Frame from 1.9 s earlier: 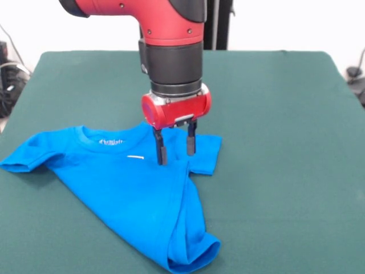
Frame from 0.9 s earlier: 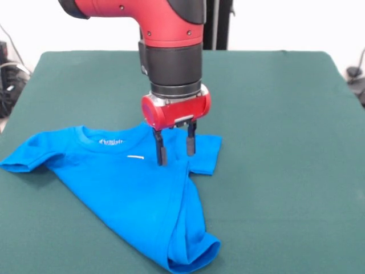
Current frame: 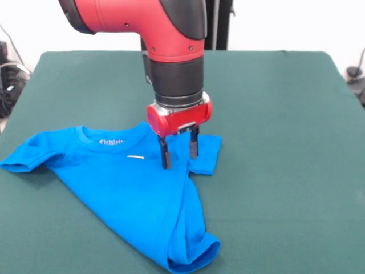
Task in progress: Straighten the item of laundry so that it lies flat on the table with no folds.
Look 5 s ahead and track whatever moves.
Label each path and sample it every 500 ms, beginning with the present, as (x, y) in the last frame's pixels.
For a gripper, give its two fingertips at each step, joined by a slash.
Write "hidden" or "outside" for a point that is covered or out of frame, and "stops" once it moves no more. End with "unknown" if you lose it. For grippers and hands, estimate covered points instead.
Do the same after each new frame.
gripper: (194, 159)/(175, 166) (190, 157)/(171, 165) (190, 157)/(171, 164) (190, 158)/(171, 164) (185, 163)/(165, 169) (181, 168)/(162, 174) stops

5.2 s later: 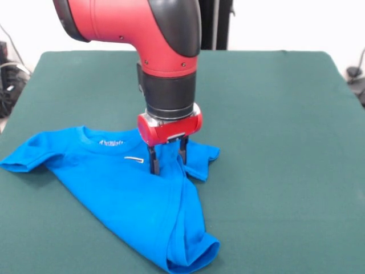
gripper: (181, 166)/(161, 173) (178, 162)/(157, 169) (174, 160)/(153, 166) (175, 159)/(153, 165) (176, 159)/(154, 165) (165, 162)/(165, 162) (175, 158)/(154, 164) (176, 157)/(155, 164) (176, 157)/(155, 163) (176, 157)/(155, 163) (165, 161)/(165, 161)

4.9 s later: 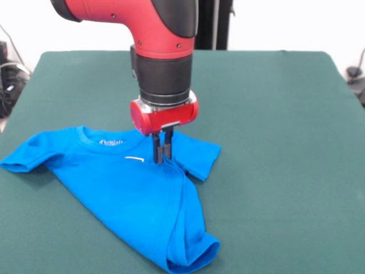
blue printed T-shirt: (130, 186) (130, 186) (130, 186) (129, 186) (128, 186) (124, 189) (118, 194) (115, 197) (113, 199) stops
gripper: (167, 160)/(164, 161) (165, 162)/(165, 162) (165, 162)/(165, 162) (139, 153)/(139, 153) (98, 153)/(98, 153) (48, 173)/(48, 173) (21, 202)/(21, 202) (10, 229)/(10, 229) (8, 242)/(8, 242) outside (3, 253)/(3, 253)

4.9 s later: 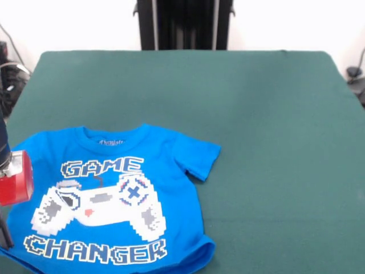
blue printed T-shirt: (111, 200) (111, 201) (111, 201) (112, 202) (111, 203) (110, 204) (109, 206) (110, 209) stops
gripper: (2, 253)/(2, 253) (7, 258)/(7, 258) (10, 265)/(10, 265) (22, 273)/(22, 273) outside outside outside outside outside outside outside

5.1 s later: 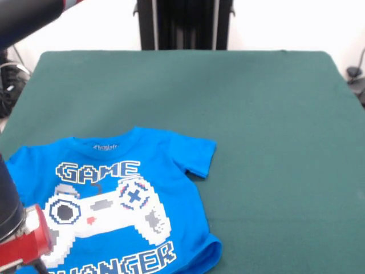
gripper: outside (59, 254)/outside (81, 200)/(43, 216) (110, 169)/(73, 179) (145, 176)/(108, 181) (182, 185)/(148, 188) (202, 194)/(167, 195) (210, 215)/(176, 215) (218, 246)/(185, 244) (226, 268)/(194, 265) outside/(194, 273)

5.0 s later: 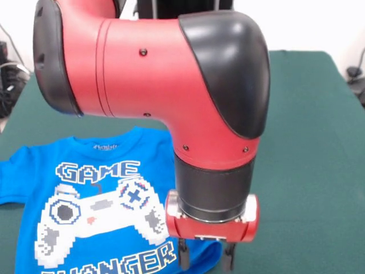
gripper: outside/(194, 273) (217, 244)/(185, 241) (205, 220)/(170, 216) (187, 201)/(151, 197) (139, 156)/(103, 151) (93, 131)/(57, 125) (104, 134)/(70, 129) (137, 123)/(105, 120) (161, 109)/(130, 106) (184, 96)/(150, 95) (202, 104)/(168, 103)

